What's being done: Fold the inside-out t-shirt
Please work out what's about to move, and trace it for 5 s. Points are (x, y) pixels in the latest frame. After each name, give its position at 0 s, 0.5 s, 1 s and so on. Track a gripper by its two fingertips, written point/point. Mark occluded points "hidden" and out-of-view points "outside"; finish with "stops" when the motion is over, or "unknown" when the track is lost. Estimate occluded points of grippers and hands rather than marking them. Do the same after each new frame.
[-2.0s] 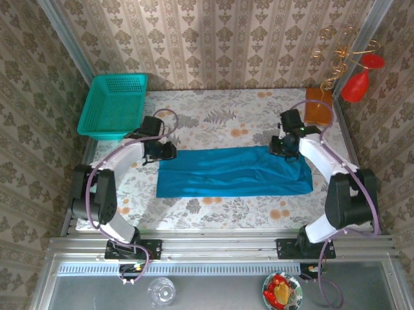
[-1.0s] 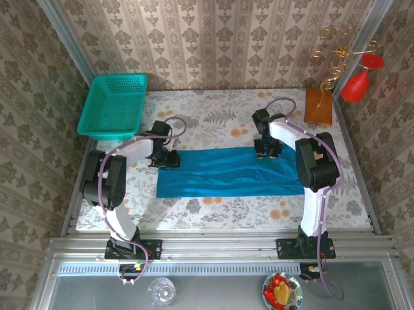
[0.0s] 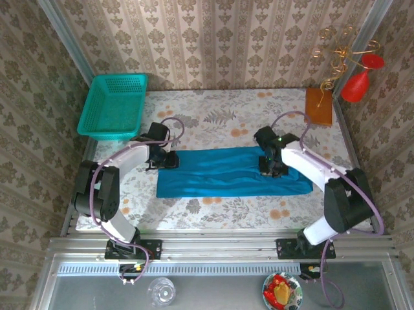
robot's left gripper: (172, 165)/(176, 165) (173, 166)/(177, 166) (177, 166)/(181, 166) (182, 160)/(186, 160) (185, 161)/(189, 161) (184, 162)/(189, 162) (184, 164)/(188, 164) (182, 165)/(187, 165) (181, 166)/(185, 166) (176, 165)/(181, 164) (170, 168)/(174, 168)
robot's right gripper: (268, 174)/(272, 174) (268, 162)/(280, 164) (269, 177)/(269, 177) (264, 173)/(271, 174) (271, 173)/(273, 174) (262, 183)/(264, 183) (274, 158)/(284, 161) (273, 170)/(281, 172) (280, 185)/(288, 188) (272, 175)/(283, 180) (287, 175)/(299, 182)

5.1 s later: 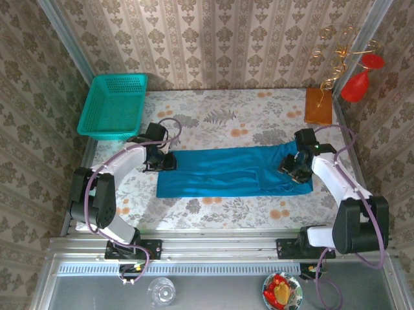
robot's left gripper: (170, 168)/(174, 168) (170, 168)/(174, 168) (166, 168)/(170, 168) (162, 176)/(165, 175) (161, 160)/(163, 159) (167, 171)/(167, 171) (166, 171)/(167, 171) (164, 166)/(166, 166) (169, 170)/(170, 170) stops
robot's right gripper: (281, 171)/(293, 178) (277, 183)/(286, 189) (275, 164)/(285, 170) (279, 174)/(289, 180) (285, 151)/(295, 155) (292, 144)/(301, 147) (296, 143)/(306, 148) (300, 151)/(311, 156) (299, 164)/(316, 167) (296, 166)/(311, 167) (295, 167)/(308, 167)

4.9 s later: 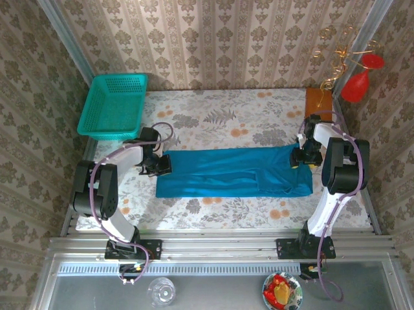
blue t-shirt: (236, 172) (236, 172) (236, 172) (240, 173) (264, 172) (253, 172) (238, 173) (229, 173) stops
robot's left gripper: (168, 172)/(170, 172) (169, 173)/(170, 173) (169, 175)/(171, 174) (169, 174)/(171, 174) (173, 174)/(175, 174) (186, 173)/(186, 173) (189, 173)/(189, 173) (189, 173)/(189, 173) (188, 174)/(190, 174) (186, 169)/(188, 169) (182, 171)/(185, 170)
robot's right gripper: (294, 167)/(308, 167) (293, 168)/(308, 167) (295, 172)/(306, 172) (301, 172)/(302, 172) (326, 162)/(327, 162) (280, 164)/(280, 165) (239, 169)/(240, 169) (214, 161)/(215, 161) (202, 155)/(210, 156) (208, 178)/(217, 178) (190, 182)/(200, 182)

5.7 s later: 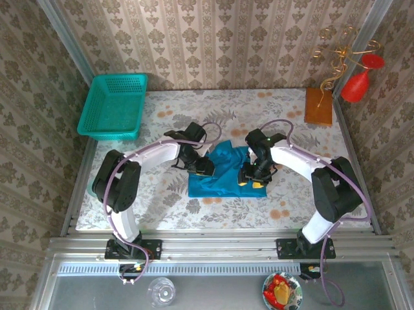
robot's left gripper: (206, 174)/(212, 175) (202, 180)/(202, 180) (193, 192)/(193, 192) (198, 167)/(203, 168) (214, 150)/(224, 153) (219, 153)/(228, 156) (205, 147)/(206, 147) (190, 152)/(195, 153) (185, 150)/(194, 151) (198, 169)/(205, 170) (186, 169)/(191, 170)
robot's right gripper: (242, 184)/(253, 186) (249, 189)/(260, 191) (250, 189)/(261, 191) (250, 189)/(261, 191) (250, 189)/(261, 191) (249, 189)/(260, 191) (250, 190)/(261, 192) (250, 190)/(261, 192) (249, 191)/(260, 193) (247, 189)/(258, 191) (252, 193)/(263, 194)

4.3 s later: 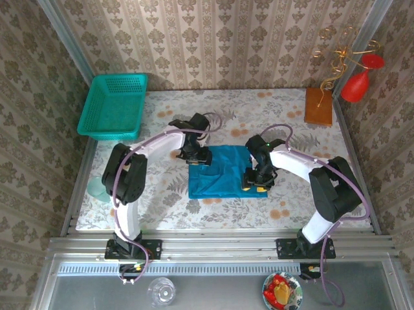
blue t-shirt: (228, 172) (228, 172) (227, 173) (226, 173) (225, 174) (224, 175) (223, 175) (223, 176) (223, 178) stops
robot's left gripper: (198, 163)/(207, 164) (192, 170)/(195, 171) (180, 170)/(189, 171) (187, 185)/(197, 186) (191, 194)/(198, 195) (193, 193)/(194, 193) (192, 204)/(192, 204) (190, 203)/(191, 203) (180, 204)/(187, 202) (194, 199)/(194, 199) (184, 198)/(186, 198)
robot's right gripper: (246, 189)/(258, 190) (251, 193)/(263, 194) (252, 191)/(264, 193) (251, 183)/(263, 185) (259, 191)/(268, 191) (260, 191)/(262, 191) (262, 191)/(262, 191) (263, 191)/(263, 191) (264, 191)/(270, 192) (250, 189)/(254, 190) (253, 192)/(258, 193)

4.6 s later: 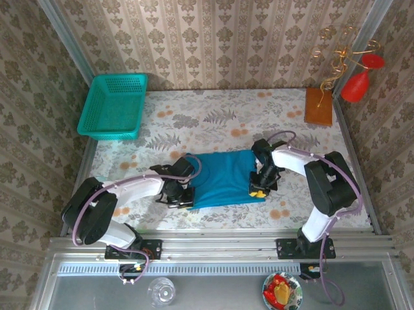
robot's left gripper: (190, 206)/(191, 206) (180, 188)/(184, 187) (179, 165)/(187, 163) (181, 163)/(190, 161) (186, 160)/(193, 157) (191, 152)/(192, 152) (188, 166)/(188, 166) stops
robot's right gripper: (253, 195)/(257, 196) (250, 184)/(255, 185) (249, 166)/(257, 167) (251, 168)/(260, 169) (252, 170)/(261, 170) (253, 173)/(262, 174) (253, 173)/(262, 173) (242, 176)/(249, 175) (196, 203)/(202, 199) (190, 206)/(193, 203) (185, 202)/(186, 202)

